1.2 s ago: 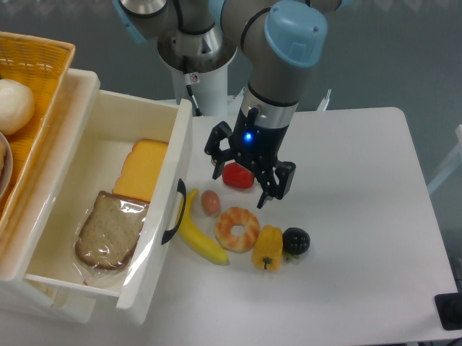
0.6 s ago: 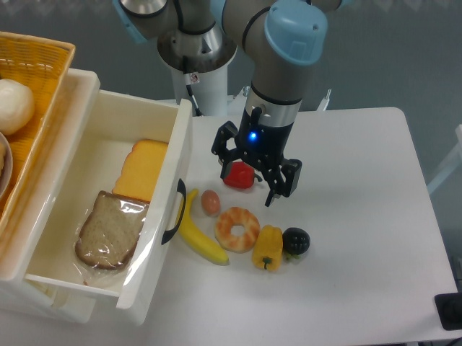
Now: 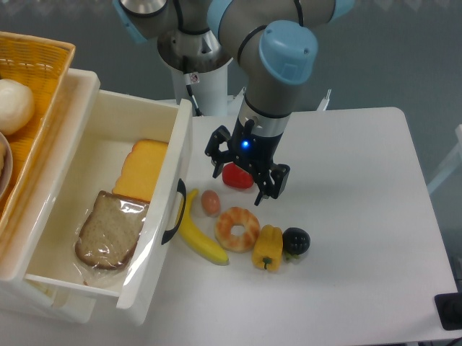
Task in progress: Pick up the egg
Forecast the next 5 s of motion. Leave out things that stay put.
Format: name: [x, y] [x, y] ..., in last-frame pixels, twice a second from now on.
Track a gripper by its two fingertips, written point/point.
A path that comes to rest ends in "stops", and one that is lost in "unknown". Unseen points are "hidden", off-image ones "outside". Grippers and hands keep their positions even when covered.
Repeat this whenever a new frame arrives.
gripper: [256, 202]/[218, 176] [253, 204]/[217, 178] [249, 198]/[215, 175] [244, 191]/[208, 173] [245, 195]/[209, 184] [244, 200]/[209, 190] [243, 199]/[209, 191] [235, 200]/[200, 195] [233, 199]/[199, 195] [229, 200]/[196, 197] [228, 199]/[197, 195]

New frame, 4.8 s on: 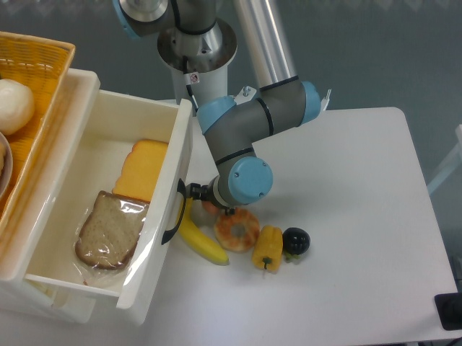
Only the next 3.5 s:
brown egg: [210, 202] [210, 202] [212, 203] [215, 205] [226, 216] [253, 213] [271, 202] [269, 193]
gripper: [229, 199]/[196, 195] [226, 199]/[198, 196] [223, 200]/[202, 198] [223, 203]/[206, 201] [231, 214]/[217, 210] [272, 221]/[257, 214] [287, 205]/[275, 196] [269, 201]/[258, 190]

